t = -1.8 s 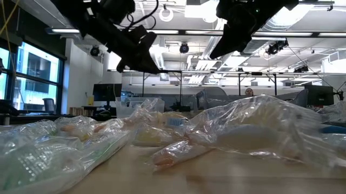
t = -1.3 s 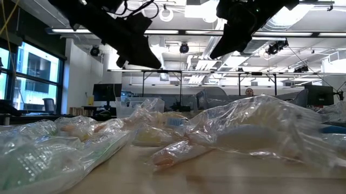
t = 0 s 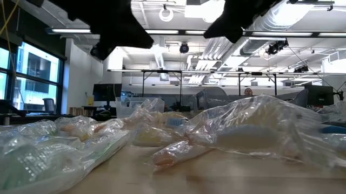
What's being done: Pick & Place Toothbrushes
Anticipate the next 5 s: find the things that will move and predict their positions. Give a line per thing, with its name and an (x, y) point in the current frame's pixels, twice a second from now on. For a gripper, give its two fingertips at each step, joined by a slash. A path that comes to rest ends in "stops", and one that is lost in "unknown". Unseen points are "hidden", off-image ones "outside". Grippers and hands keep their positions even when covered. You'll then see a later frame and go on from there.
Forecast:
robot's left gripper: (151, 46)/(152, 43) (108, 72)/(110, 69) (87, 91)/(90, 89) (84, 93)/(86, 91) (72, 101)/(75, 99) (73, 102)/(76, 100) (82, 119)/(98, 113) (83, 119)/(101, 114) (82, 125)/(98, 120) (91, 122)/(95, 120) (93, 121)/(94, 121)
robot's right gripper: (205, 36)/(205, 36) (218, 44)/(218, 44) (218, 45)/(218, 45) (214, 50)/(214, 50) (211, 57)/(211, 57) (211, 65)/(212, 65) (208, 62)/(208, 62) stops

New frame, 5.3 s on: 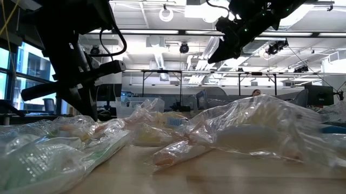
orange toothbrush in clear wrapper: (77, 125) (79, 124) (88, 114) (100, 91) (111, 78) (118, 76) (127, 75) (142, 69) (147, 66) (144, 83) (142, 100)
robot's left gripper: (94, 121)/(94, 121) (95, 121)/(95, 121) (114, 104)/(114, 104) (124, 80)/(124, 80) (134, 63)/(134, 63) (137, 67)/(137, 67) (142, 65)/(142, 65) (154, 54)/(154, 54) (155, 50)/(155, 50) (150, 69)/(150, 69) (151, 84)/(151, 84)

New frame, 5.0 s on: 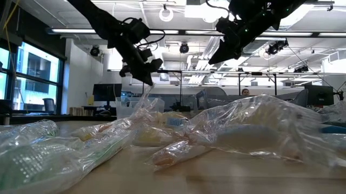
orange toothbrush in clear wrapper: (142, 100) (141, 103) (140, 107) (139, 110) stops
robot's left gripper: (151, 84)/(151, 84) (148, 87)/(150, 87) (144, 88)/(151, 88) (146, 81)/(153, 81) (159, 73)/(162, 73) (166, 65)/(167, 64) (152, 61)/(154, 58) (126, 66)/(130, 63) (101, 87)/(105, 86) (90, 98)/(104, 95) (100, 121)/(116, 119)

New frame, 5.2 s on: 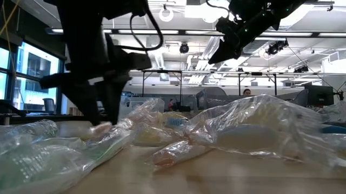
robot's left gripper: (97, 126)/(113, 124) (93, 131)/(108, 131) (97, 123)/(112, 121) (100, 118)/(115, 116) (100, 118)/(115, 116) (101, 118)/(116, 116) (83, 117)/(97, 117) (89, 122)/(105, 122) (88, 122)/(103, 122) (82, 133)/(97, 134) (84, 133)/(91, 134)

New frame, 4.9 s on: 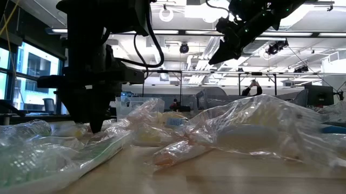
yellow-bristled toothbrush in clear wrapper: (89, 129) (84, 123) (101, 78) (124, 56) (134, 68) (135, 84) (136, 100) (136, 107) stops
robot's left gripper: (83, 133)/(93, 134) (91, 123)/(92, 123) (109, 73)/(109, 73) (123, 57)/(123, 57) (139, 65)/(139, 65) (141, 87)/(141, 87) (138, 102)/(139, 102) (135, 101)/(141, 102) (139, 90)/(145, 89) (149, 82)/(154, 80) (155, 76)/(160, 72)

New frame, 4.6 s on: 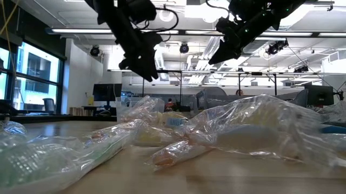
robot's left gripper: (151, 81)/(156, 78) (155, 75)/(161, 70) (153, 69)/(161, 62) (153, 70)/(162, 62) (150, 83)/(160, 76) (149, 83)/(159, 76) (148, 82)/(158, 75) (131, 108)/(143, 103) (122, 118)/(134, 115) stops

